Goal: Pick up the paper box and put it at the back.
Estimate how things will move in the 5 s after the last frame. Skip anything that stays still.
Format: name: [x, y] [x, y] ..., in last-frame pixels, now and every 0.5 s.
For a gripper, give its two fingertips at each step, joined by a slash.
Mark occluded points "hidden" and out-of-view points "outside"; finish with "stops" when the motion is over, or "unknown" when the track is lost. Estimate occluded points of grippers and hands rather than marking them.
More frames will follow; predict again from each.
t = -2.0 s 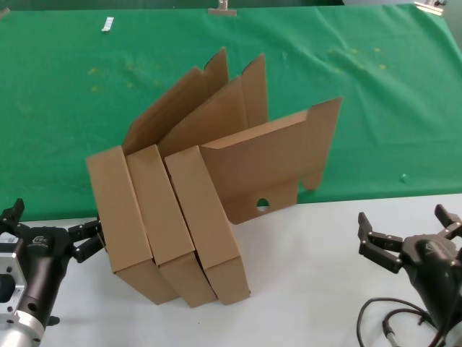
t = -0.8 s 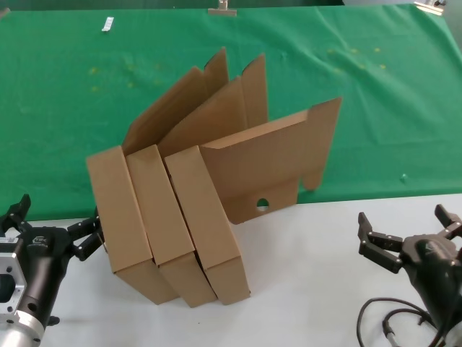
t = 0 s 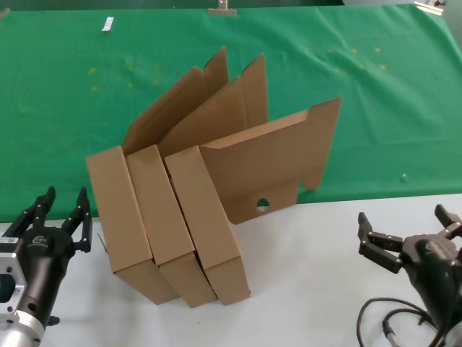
robot's left gripper: [59, 208]/[94, 209] [71, 206]/[84, 206] [75, 206]/[80, 206] [75, 206]/[80, 206] [73, 206]/[83, 206] [65, 207]/[90, 207] [47, 211]/[103, 212] [36, 214]/[110, 216] stops
robot's right gripper: [361, 220]/[438, 210] [361, 220]/[438, 210] [361, 220]/[438, 210] [361, 220]/[438, 210] [361, 220]/[438, 210] [361, 220]/[438, 210] [371, 234]/[446, 215] [359, 243]/[418, 196] [323, 331]/[337, 256] outside/[279, 278] outside/[241, 280]

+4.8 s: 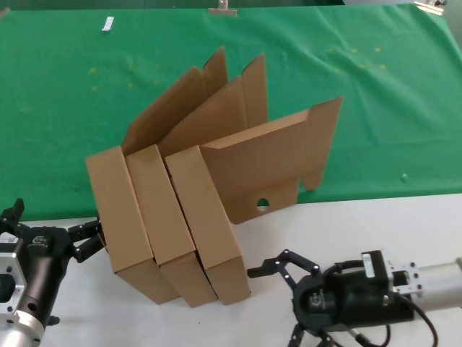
brown open cardboard box: [240, 190] [240, 190] [240, 190] [244, 189] [260, 186] [291, 125] [326, 51] [337, 6] [339, 31] [368, 64] [382, 57]
robot's right gripper: outside/[252, 276] outside/[231, 282] [237, 327]/[233, 272] [238, 304]/[237, 281] [246, 292]/[245, 284] [274, 248]/[274, 242] [314, 120]/[316, 114] [336, 44]/[338, 38] [363, 94]/[362, 90] [387, 150]/[387, 145] [384, 160]/[385, 156]

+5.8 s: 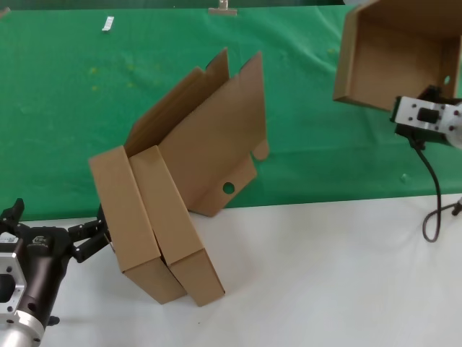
brown open cardboard box: [403, 46] [398, 56] [393, 66] [388, 76] stops
robot's right gripper: [403, 123]/[404, 118] [408, 132]/[409, 128] [407, 131]/[408, 127] [403, 146]/[406, 134] [396, 124]/[407, 89] [423, 80]/outside outside outside [450, 197]/outside [424, 202]/outside [400, 207]/outside

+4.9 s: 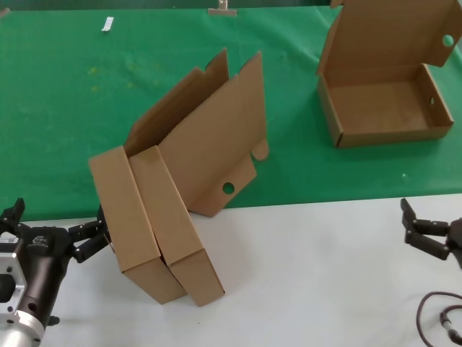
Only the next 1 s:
robot's right gripper: [405, 206]/outside [383, 213]/[461, 197] [364, 219]/[441, 209]

